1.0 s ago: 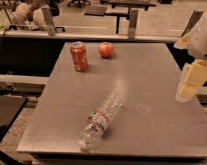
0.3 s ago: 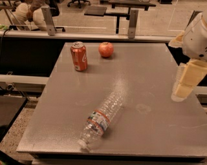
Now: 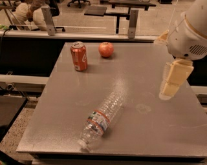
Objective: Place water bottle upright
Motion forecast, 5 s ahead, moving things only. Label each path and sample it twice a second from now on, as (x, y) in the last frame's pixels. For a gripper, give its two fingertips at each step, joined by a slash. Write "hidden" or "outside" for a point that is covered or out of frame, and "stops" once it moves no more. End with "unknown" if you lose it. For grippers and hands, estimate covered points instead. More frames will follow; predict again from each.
clear plastic water bottle: (101, 119) (101, 119) (101, 119) (101, 119) (101, 119) (101, 119) (101, 119) (101, 116) (102, 107) (102, 88) (102, 70)
robot gripper with yellow fingers: (155, 42)/(164, 98) (126, 48)/(143, 103) (103, 58)/(130, 112) (89, 73)/(126, 124) (79, 86)/(125, 131) (74, 95)/(124, 132) (81, 105)/(118, 131) (89, 110)/(112, 126) (93, 101)/(112, 117) (96, 80)/(110, 98) (101, 58)/(107, 81)

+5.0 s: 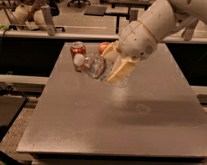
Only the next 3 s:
clear plastic water bottle: (102, 70) (100, 62) (101, 63) (101, 68) (101, 73) (101, 78) (102, 80)
robot gripper with yellow fingers: (101, 58)/(107, 81) (100, 50)/(101, 74) (101, 55)/(98, 74) (103, 60)/(97, 79) (103, 65)/(97, 84) (102, 70)/(96, 88) (103, 72)/(97, 90)

